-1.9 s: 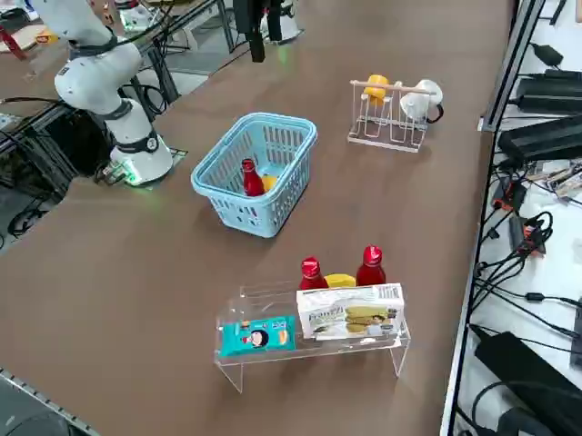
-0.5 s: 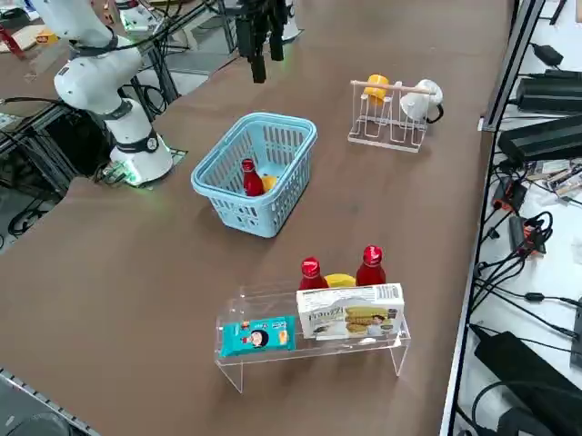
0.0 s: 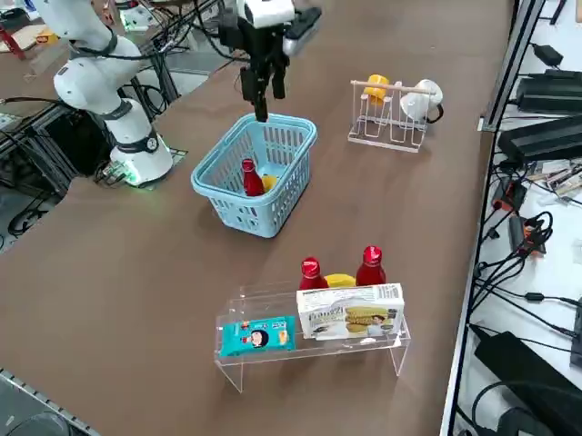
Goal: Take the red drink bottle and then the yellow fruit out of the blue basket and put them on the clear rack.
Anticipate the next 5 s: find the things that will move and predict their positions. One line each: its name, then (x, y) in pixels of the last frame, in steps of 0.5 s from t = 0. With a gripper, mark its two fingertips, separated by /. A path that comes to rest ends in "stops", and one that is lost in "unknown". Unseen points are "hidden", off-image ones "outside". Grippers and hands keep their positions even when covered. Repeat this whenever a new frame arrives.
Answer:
red drink bottle: (254, 188) (254, 188) (254, 188) (254, 188) (254, 188) (254, 189) (254, 188) (253, 185) (254, 162) (253, 171) (249, 211)
gripper: (262, 119)/(280, 97) (258, 147)/(275, 125) (250, 166)/(266, 144) (246, 173)/(261, 153) (245, 178)/(258, 160) (244, 182)/(256, 165) (244, 181)/(251, 171) (244, 175)/(250, 167) (244, 139)/(252, 130) (231, 134)/(239, 123) (217, 179)/(222, 165)

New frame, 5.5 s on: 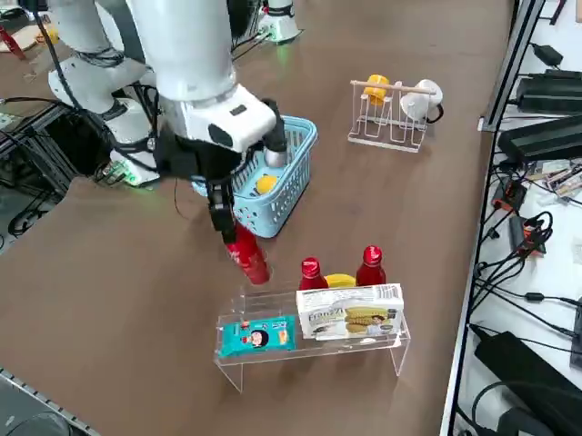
red drink bottle: (245, 251) (250, 285) (247, 295) stops
gripper: (229, 235)/(228, 219) (235, 274)/(232, 258) (230, 288)/(227, 271) (236, 293)/(231, 269) (240, 290)/(232, 249) (238, 209)/(243, 169) (242, 151)/(256, 118) (254, 140)/(269, 114) (248, 152)/(262, 129) (255, 161)/(269, 139) (256, 174)/(270, 153)

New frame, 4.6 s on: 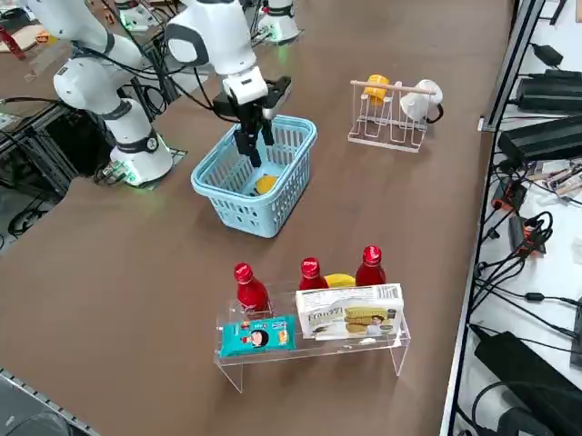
yellow mango: (267, 185) (267, 185) (267, 185) (267, 185) (267, 185) (267, 185) (267, 185) (268, 185) (268, 185) (267, 162) (266, 140)
gripper: (256, 166)/(270, 144) (257, 174)/(270, 154) (267, 179)/(279, 158) (266, 185)/(279, 165) (264, 189)/(277, 169) (263, 191)/(276, 171) (264, 198)/(278, 177) (264, 199)/(277, 179) (265, 199)/(277, 181) (268, 193)/(281, 175) (262, 158)/(277, 140)

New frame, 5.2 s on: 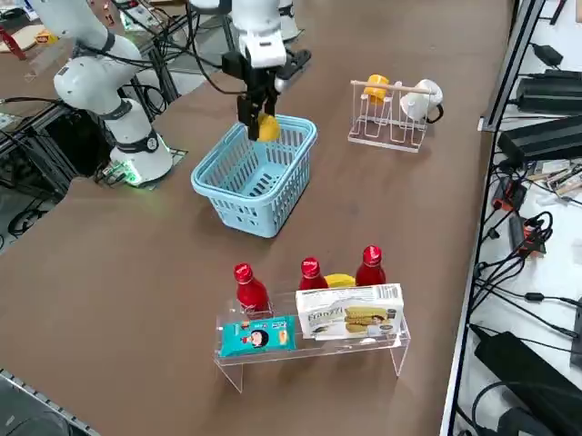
yellow mango: (266, 128) (262, 144) (263, 169) (268, 201) (270, 225) (270, 244) (272, 265) (273, 273) (273, 277) (273, 281) (275, 287)
gripper: (254, 140)/(270, 123) (252, 143)/(265, 127) (269, 188)/(274, 171) (275, 219)/(273, 199) (274, 236)/(269, 215) (274, 261)/(266, 240) (278, 282)/(268, 261) (278, 290)/(267, 269) (279, 295)/(267, 274) stops

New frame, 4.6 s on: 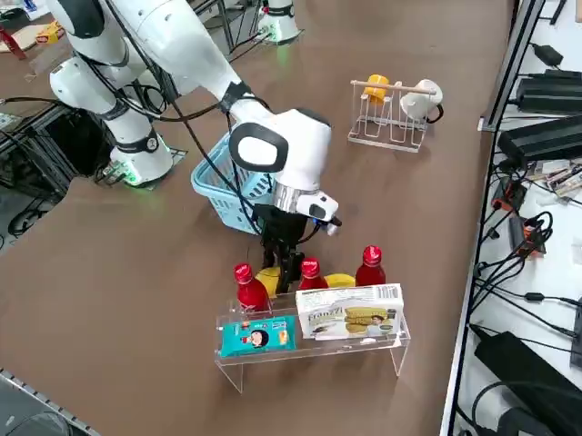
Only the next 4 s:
yellow mango: (273, 282) (275, 289) (277, 294) stops
gripper: (281, 296)/(266, 274) (282, 297)/(267, 273) (284, 278)/(275, 252) (285, 213)/(289, 183) (278, 152)/(294, 124) (275, 103)/(296, 76) (269, 69)/(292, 46) (257, 54)/(278, 34) (255, 51)/(275, 31)

